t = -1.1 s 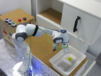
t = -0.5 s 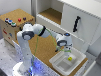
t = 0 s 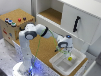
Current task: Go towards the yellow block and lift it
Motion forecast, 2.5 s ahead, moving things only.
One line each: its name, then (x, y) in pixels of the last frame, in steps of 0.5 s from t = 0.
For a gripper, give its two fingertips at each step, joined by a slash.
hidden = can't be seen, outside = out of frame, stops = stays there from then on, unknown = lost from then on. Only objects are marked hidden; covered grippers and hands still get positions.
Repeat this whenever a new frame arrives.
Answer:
gripper: (68, 57)/(71, 53) (67, 58)/(71, 54) (68, 59)/(71, 55) (70, 59)/(73, 55) (70, 59)/(73, 56) (71, 58)/(72, 56)

